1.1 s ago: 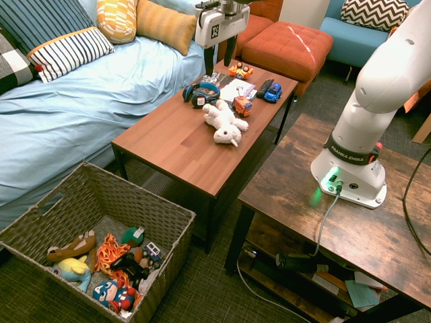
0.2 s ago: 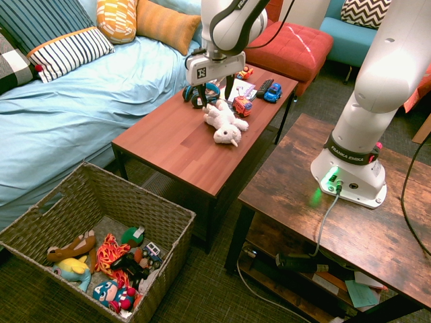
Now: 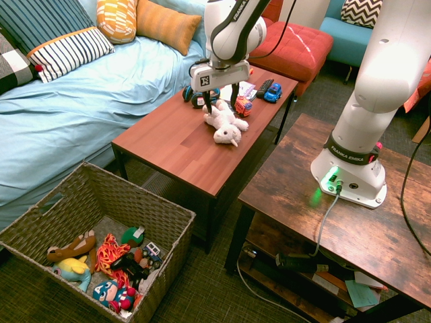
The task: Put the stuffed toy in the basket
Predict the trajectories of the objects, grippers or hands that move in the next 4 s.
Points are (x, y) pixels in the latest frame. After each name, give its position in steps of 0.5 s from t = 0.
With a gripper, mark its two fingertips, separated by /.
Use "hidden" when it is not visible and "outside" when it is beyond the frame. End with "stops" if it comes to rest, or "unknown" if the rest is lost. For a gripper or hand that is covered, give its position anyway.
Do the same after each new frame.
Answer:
white stuffed animal: (225, 122) (225, 122) (225, 123) (224, 123) (218, 126) (172, 116) (130, 150) (122, 185) (122, 190)
robot gripper: (210, 114)/(233, 106) (213, 124)/(235, 118) (213, 130)/(234, 124) (213, 132)/(230, 125) (211, 130)/(223, 124) (169, 121)/(178, 111) (124, 158)/(132, 145) (113, 192)/(123, 178) (106, 199)/(123, 179)

